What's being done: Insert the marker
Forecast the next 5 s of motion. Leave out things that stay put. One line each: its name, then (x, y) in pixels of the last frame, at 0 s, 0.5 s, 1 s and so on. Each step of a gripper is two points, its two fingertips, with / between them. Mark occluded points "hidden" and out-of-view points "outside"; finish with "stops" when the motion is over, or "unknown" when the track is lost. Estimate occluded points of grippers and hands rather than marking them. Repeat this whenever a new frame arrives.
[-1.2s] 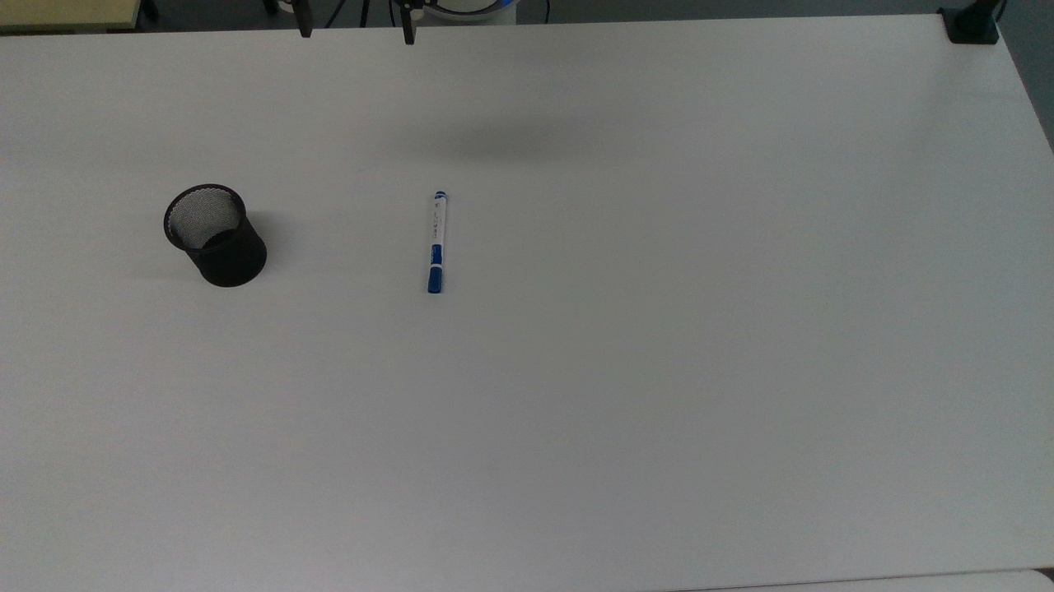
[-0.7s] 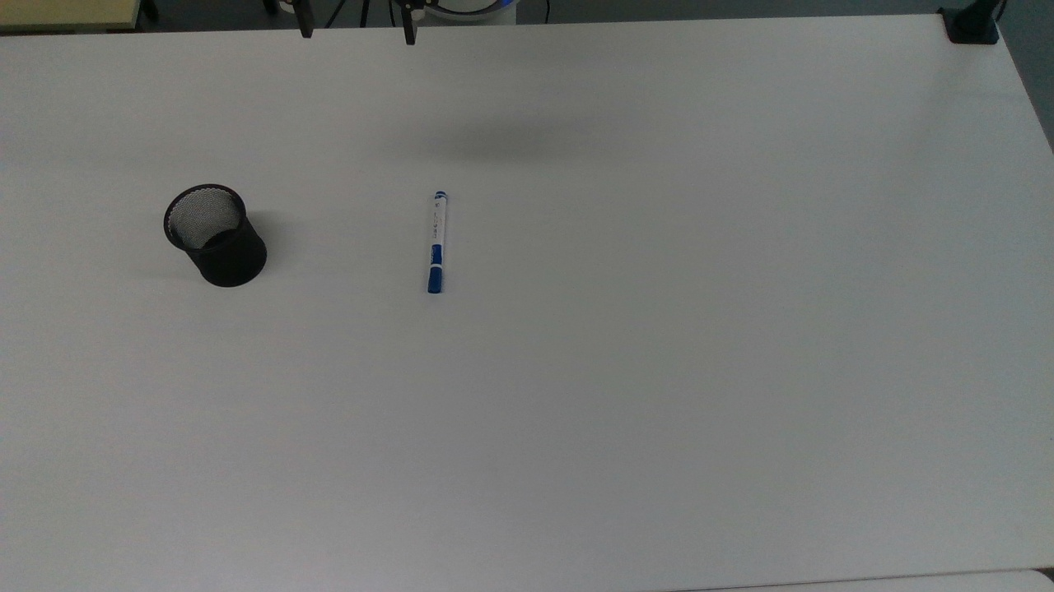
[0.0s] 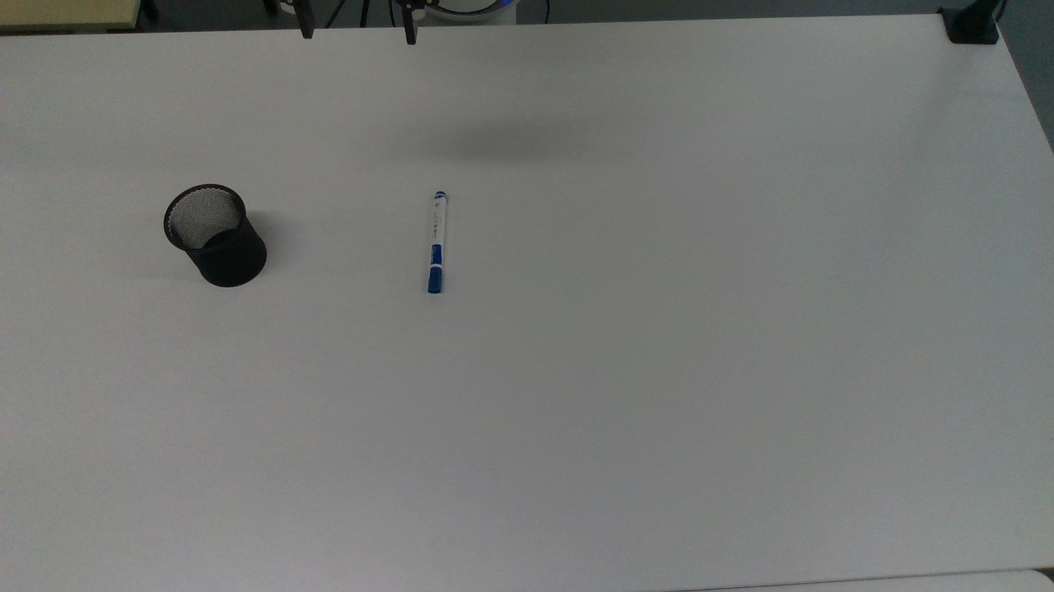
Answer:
blue and white marker: (438, 242) (438, 242) (438, 242) (438, 242) (438, 241) (435, 240) (423, 240) (353, 213) (247, 197) (178, 217) (199, 235)
gripper: (314, 32)/(408, 37) (305, 56)/(395, 45) (321, 130)/(405, 126) (371, 216)/(446, 218) (387, 255)/(445, 261) (399, 269)/(439, 275) (413, 274)/(429, 276) (381, 264)/(394, 267) (205, 198)/(221, 203) (139, 242)/(155, 246) (174, 260)/(188, 263)

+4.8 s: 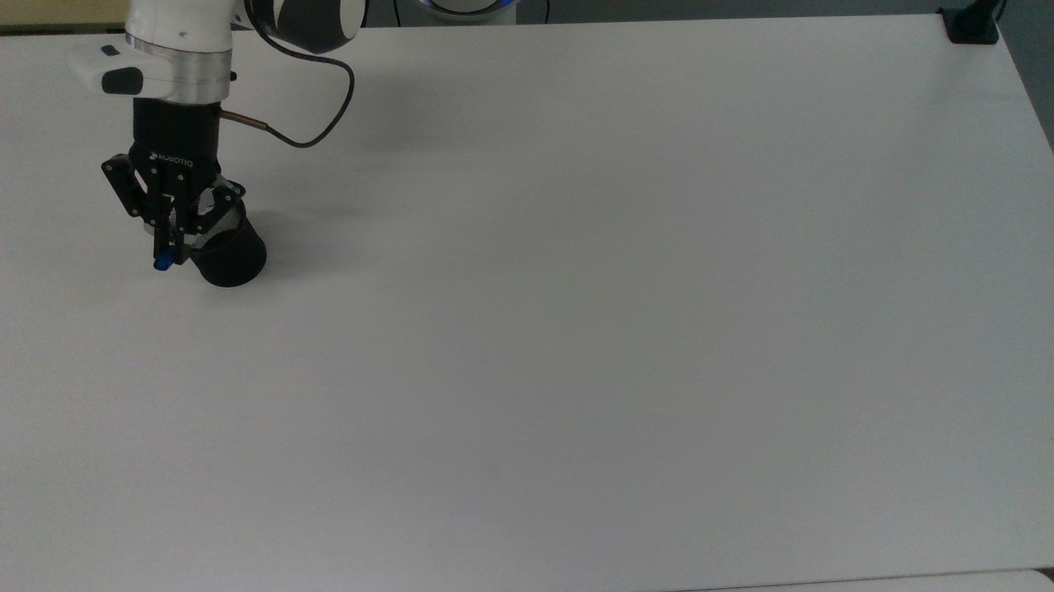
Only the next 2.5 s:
blue and white marker: (193, 235) (208, 234) (217, 235) stops
gripper: (163, 257)/(178, 261) (170, 255)/(198, 262) (116, 199)/(200, 224) (152, 103)/(243, 130) (277, 29)/(366, 53) (300, 36)/(392, 54)

